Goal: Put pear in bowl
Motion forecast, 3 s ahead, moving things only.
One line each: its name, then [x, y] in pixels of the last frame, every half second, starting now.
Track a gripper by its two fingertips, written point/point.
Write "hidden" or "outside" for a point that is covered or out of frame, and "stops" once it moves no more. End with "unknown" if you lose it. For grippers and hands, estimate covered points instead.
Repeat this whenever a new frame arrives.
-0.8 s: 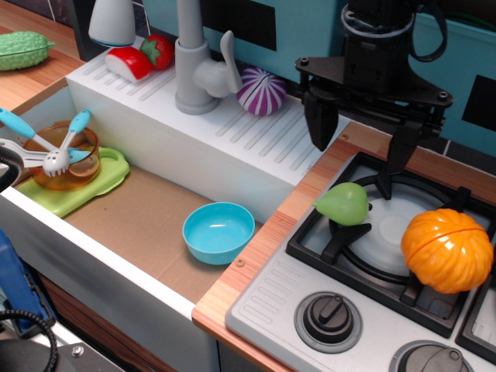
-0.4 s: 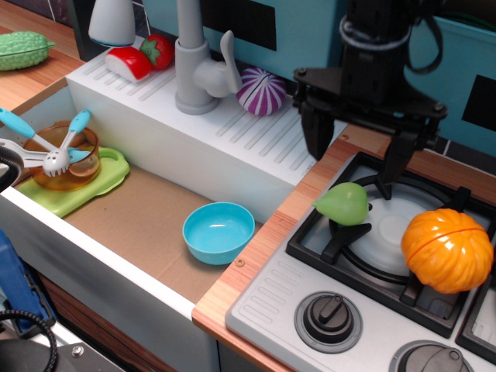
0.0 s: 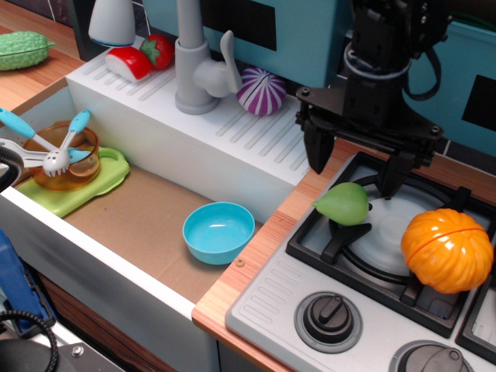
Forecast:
green toy pear: [343, 204] [344, 204] [344, 204] [301, 182] [253, 175] [222, 183] [224, 204]
black robot gripper: [319, 173]/[385, 198] [317, 191]/[376, 213] [315, 208]/[367, 229] [275, 184]/[322, 206] [229, 176]/[271, 199] [199, 183]/[235, 206] [188, 182]/[226, 207]

